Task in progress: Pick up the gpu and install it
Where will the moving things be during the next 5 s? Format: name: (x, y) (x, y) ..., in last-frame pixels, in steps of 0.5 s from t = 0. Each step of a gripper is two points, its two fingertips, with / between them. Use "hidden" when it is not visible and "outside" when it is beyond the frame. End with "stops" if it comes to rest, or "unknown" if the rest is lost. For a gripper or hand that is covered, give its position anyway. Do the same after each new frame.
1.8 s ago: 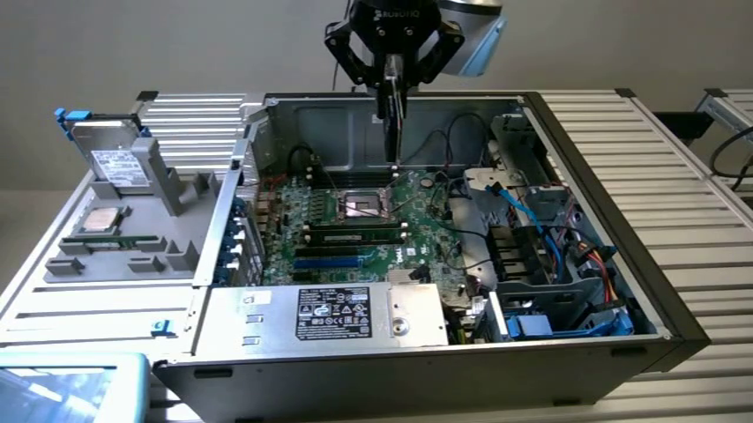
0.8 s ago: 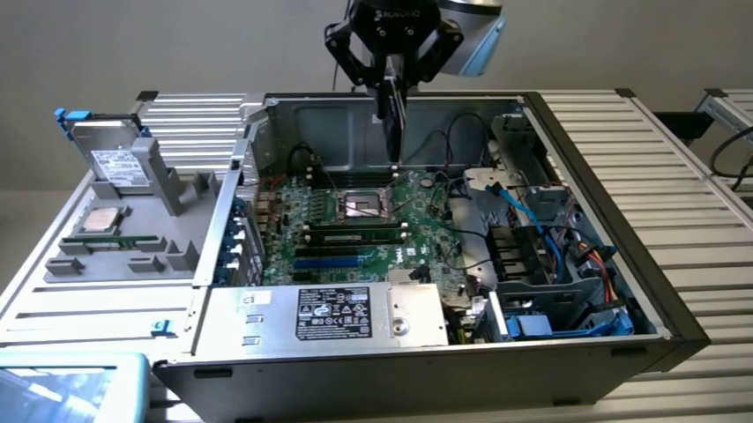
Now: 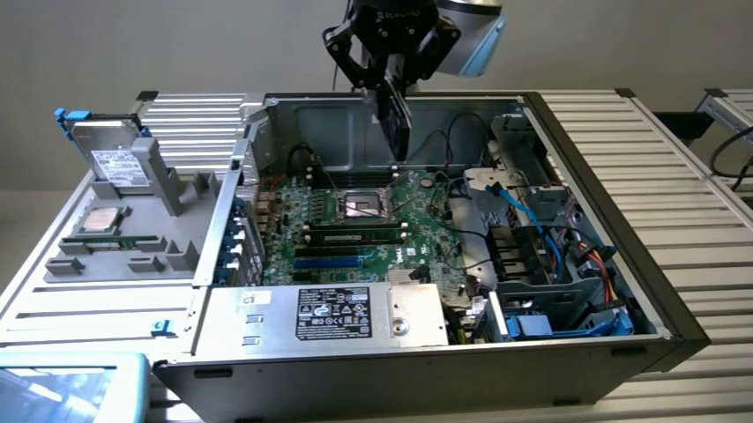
graphics card: (389, 109) (388, 108) (386, 107) (384, 107) (381, 106) (379, 105) (377, 105) (375, 106) stops
gripper: (395, 110)/(379, 112) (393, 109)/(378, 113) (392, 109)/(377, 113) (390, 109)/(376, 114) (389, 109)/(375, 114) (387, 109)/(375, 115) (385, 109)/(374, 116) (384, 110)/(373, 117) stops

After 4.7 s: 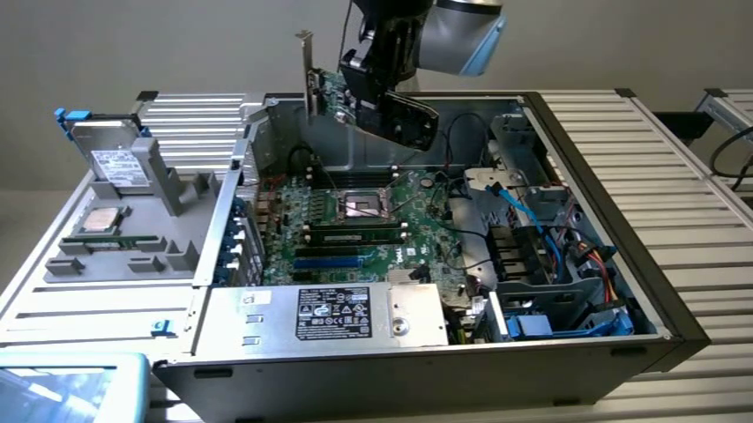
graphics card: (371, 108) (370, 109) (369, 111) (368, 112) (368, 113) (368, 114) (368, 115) (368, 116) (367, 119) stops

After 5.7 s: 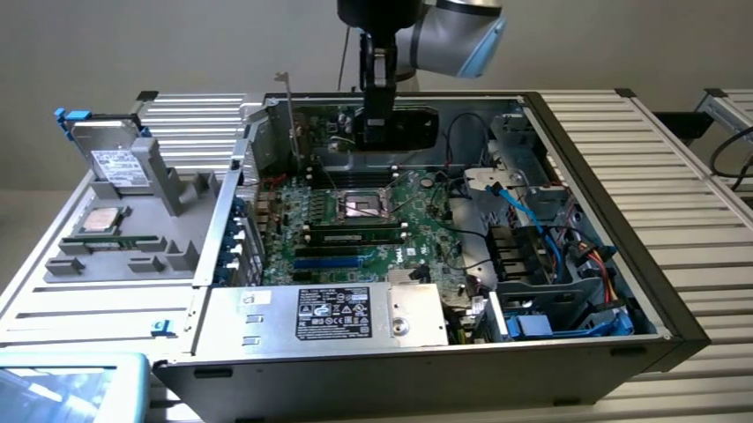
graphics card: (362, 128) (357, 131) (353, 134) (352, 140) (351, 148) (349, 157) (346, 166) (343, 174) (340, 183) stops
gripper: (375, 129)/(375, 138) (368, 132)/(368, 142) (364, 135)/(365, 144) (362, 140)/(363, 149) (361, 147)/(362, 157) (360, 158)/(361, 168) (354, 168)/(355, 178) (350, 177)/(350, 188) (349, 183)/(349, 194) stops

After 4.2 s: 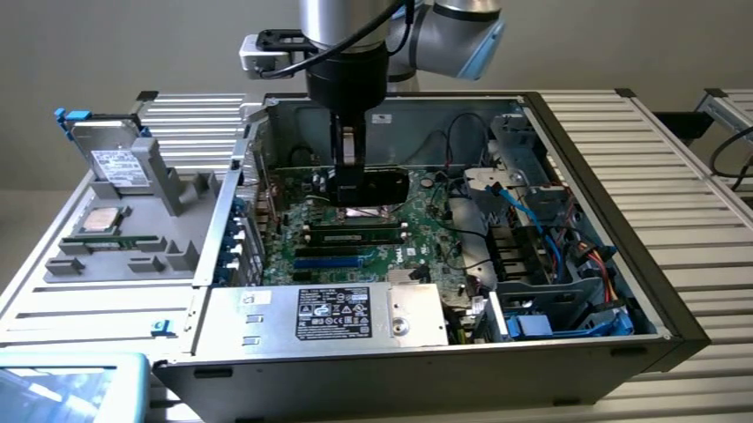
graphics card: (339, 187) (339, 188) (338, 189) (338, 190) (338, 191) (337, 194) (335, 198) (334, 201) (332, 205) (331, 211) (329, 219)
gripper: (349, 186)/(349, 196) (349, 186)/(349, 197) (349, 187)/(349, 198) (349, 190)/(349, 200) (349, 191)/(349, 202) (349, 192)/(349, 203) (348, 195)/(348, 205) (344, 198)/(344, 209) (344, 203)/(344, 214) (341, 211)/(341, 222) (340, 217)/(340, 228)

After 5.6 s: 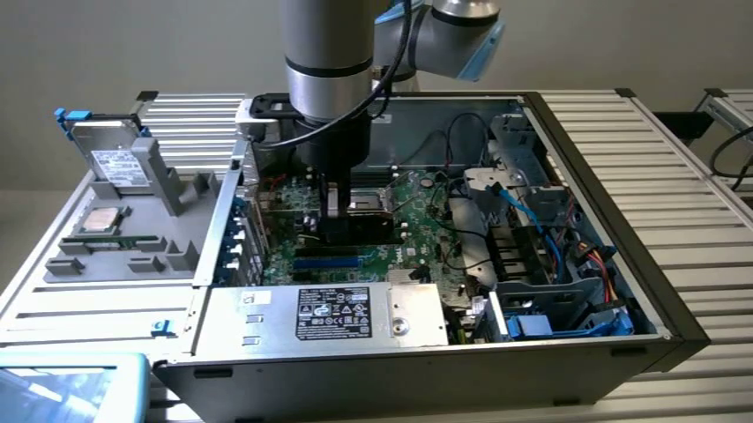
graphics card: (326, 228) (324, 233) (321, 236) (318, 239) stops
gripper: (339, 225)/(339, 236) (338, 231)/(338, 242) (335, 235)/(334, 246) (331, 237)/(331, 248) stops

